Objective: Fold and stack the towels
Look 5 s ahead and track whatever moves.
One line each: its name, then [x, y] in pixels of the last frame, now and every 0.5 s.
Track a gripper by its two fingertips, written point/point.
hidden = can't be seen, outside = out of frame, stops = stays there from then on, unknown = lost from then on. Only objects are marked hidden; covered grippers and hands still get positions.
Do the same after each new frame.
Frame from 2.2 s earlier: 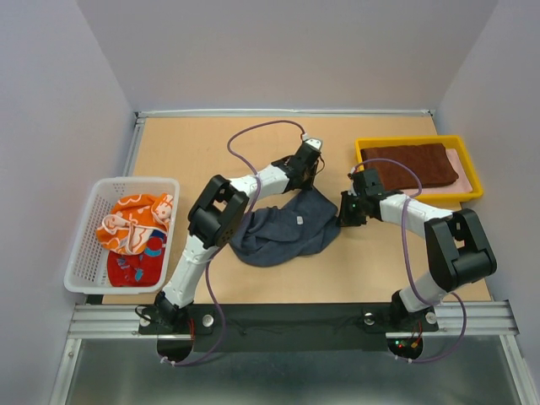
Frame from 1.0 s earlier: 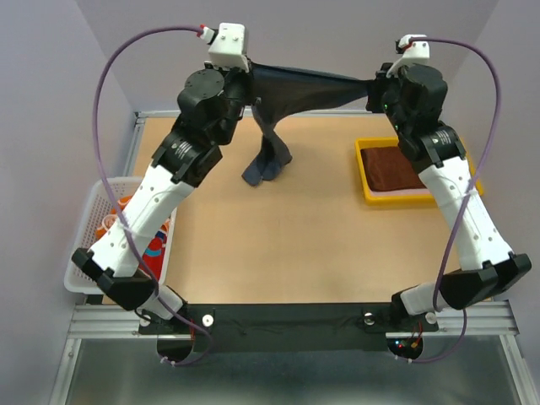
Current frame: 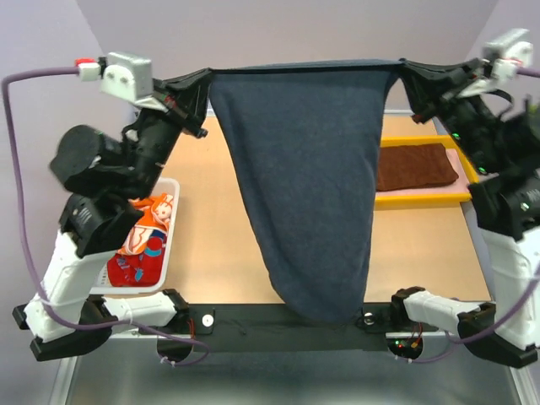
dark blue towel: [307, 177] [283, 208] [284, 209] [285, 209] [286, 209] [286, 209] [286, 209] [289, 207] [290, 207] [289, 208] [290, 202]
robot's left gripper: [208, 68]/[208, 68] [226, 107]/[226, 107] [228, 116]/[236, 115] [207, 141]/[231, 134] [231, 241]/[254, 237] [240, 245]/[260, 241] [251, 244]/[254, 244] [254, 231]/[254, 231] [246, 220]/[272, 217] [198, 193]/[223, 185] [186, 195]/[212, 187]
robot's right gripper: [403, 55]/[403, 55] [335, 94]/[335, 94] [325, 120]/[328, 119] [335, 139]/[353, 138] [337, 237]/[343, 237] [328, 258]/[334, 258] [329, 263]/[329, 263] [350, 266]/[350, 266] [328, 247]/[340, 245] [278, 269]/[286, 262] [276, 266]/[276, 266]

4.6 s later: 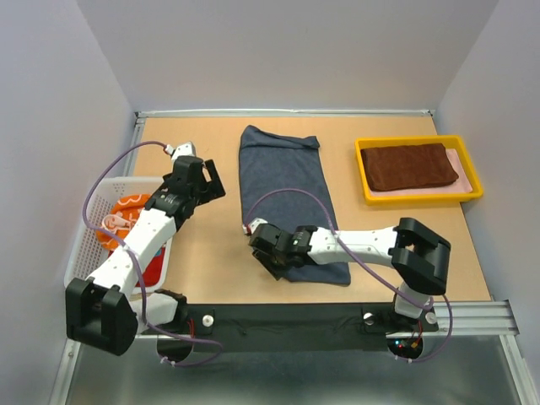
dark blue towel: [289, 208] [290, 201] [290, 194] [290, 194] [290, 194] [290, 194] [290, 198] [289, 209] [289, 213] stops
robot's left gripper: [193, 195]/[219, 187] [185, 195]/[211, 187] [187, 195]/[213, 188] [188, 196]/[214, 189] [188, 196]/[214, 189] [188, 196]/[214, 189] [188, 197]/[214, 190] [193, 198]/[219, 192] [252, 238]/[270, 238] [266, 278]/[280, 281] [253, 293]/[273, 296]
robot's right gripper: [274, 270]/[280, 263] [278, 262]/[278, 262] [318, 218]/[323, 216] [313, 219]/[322, 216] [304, 220]/[313, 217] [309, 220]/[309, 220] [290, 228]/[290, 228] [243, 278]/[255, 268] [315, 233]/[322, 232] [329, 244]/[336, 243] [333, 249]/[340, 249]

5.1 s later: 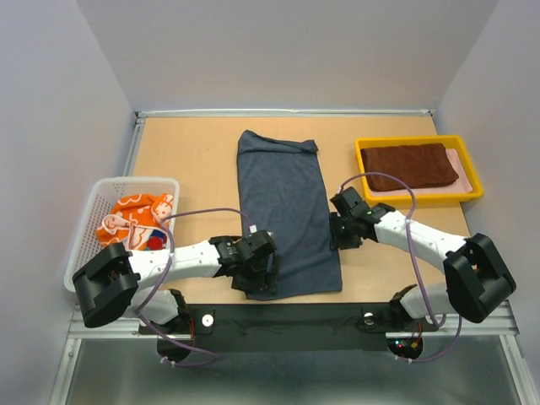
robot's left gripper: [252, 291]/[276, 294] [263, 267]/[281, 267] [253, 261]/[267, 258] [244, 255]/[259, 250] [229, 190]/[253, 184] [227, 161]/[251, 159] [226, 151]/[248, 150] [229, 168]/[251, 166] [243, 180]/[265, 180] [247, 201]/[268, 202] [249, 218]/[268, 219]
robot's right gripper: [332, 246]/[340, 246] [323, 241]/[328, 241] [333, 277]/[337, 277] [341, 277]/[346, 277] [318, 193]/[327, 190] [318, 152]/[326, 146] [307, 148]/[312, 141] [305, 152]/[311, 144] [304, 156]/[310, 148] [307, 153]/[308, 152] [309, 147]/[309, 147]

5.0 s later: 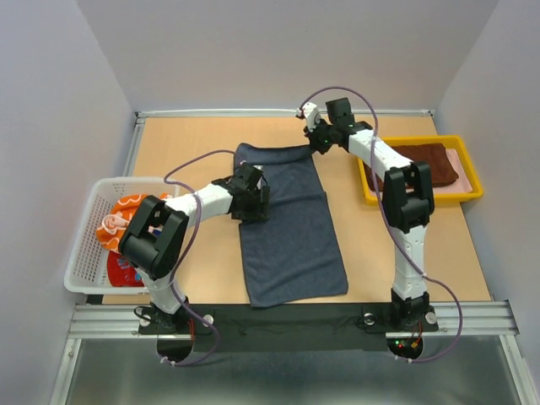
dark blue towel: [287, 225] [288, 231] [289, 238] [290, 244] [290, 244] [290, 244] [289, 234] [287, 211] [282, 192] [278, 192] [278, 203]
robot's left gripper: [249, 218]/[268, 219] [241, 206]/[265, 205] [243, 168]/[265, 171] [272, 157]/[287, 164] [281, 171]/[292, 178] [286, 174]/[292, 178] [287, 176]/[287, 176] [264, 129]/[264, 129] [236, 86]/[236, 86] [226, 105]/[226, 105] [220, 122]/[220, 122]
robot's right gripper: [309, 147]/[309, 147] [305, 184]/[305, 184] [318, 238]/[318, 238] [316, 235]/[316, 235] [314, 235]/[314, 235] [313, 234]/[313, 234] [314, 233]/[314, 233] [314, 149]/[314, 149] [326, 96]/[326, 96] [317, 109]/[317, 109] [321, 125]/[321, 125]

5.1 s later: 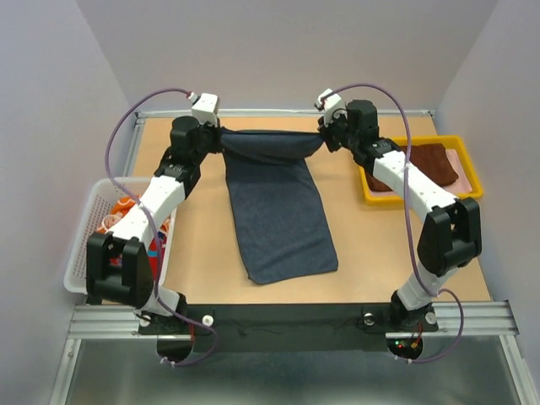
dark blue towel: [278, 205] [283, 219] [283, 219] [278, 192] [275, 186] [278, 199] [282, 220] [282, 227] stops
robot's left gripper: [220, 130]/[220, 130] [228, 169]/[228, 169] [230, 170]/[230, 170] [217, 120]/[217, 120] [212, 105]/[212, 105] [217, 129]/[217, 129] [227, 183]/[227, 183] [232, 206]/[232, 206] [232, 205]/[232, 205] [239, 243]/[239, 243] [236, 253]/[247, 249]
robot's right gripper: [322, 132]/[322, 132] [333, 153]/[333, 153] [341, 156]/[341, 156] [330, 95]/[330, 95] [319, 84]/[319, 84] [331, 113]/[331, 113] [336, 164]/[336, 164] [338, 195]/[338, 195] [342, 190]/[342, 190] [341, 225]/[341, 225] [339, 236]/[341, 236]

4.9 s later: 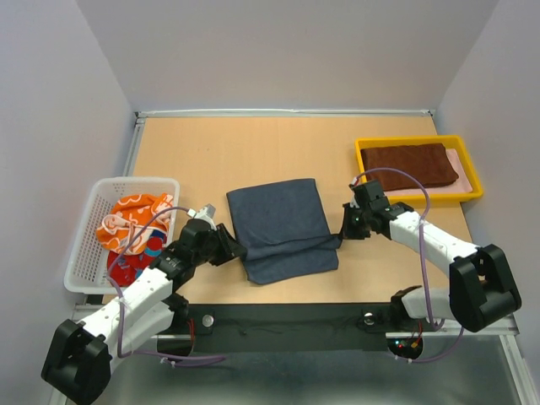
dark blue towel: [283, 230] [283, 231] [283, 231] [283, 231] [289, 198] stops
robot's left gripper: [238, 252]/[245, 249] [233, 242]/[247, 236] [226, 212]/[242, 206] [233, 199]/[239, 197] [239, 159]/[243, 158] [211, 149]/[235, 146] [188, 194]/[212, 189] [190, 197]/[214, 193] stops
robot's right gripper: [340, 236]/[340, 236] [326, 243]/[335, 243] [317, 201]/[328, 200] [308, 184]/[315, 184] [324, 159]/[324, 159] [294, 169]/[301, 166] [269, 199]/[274, 195] [263, 206]/[268, 202] [263, 201]/[270, 196] [258, 206]/[263, 201] [258, 209]/[260, 207]

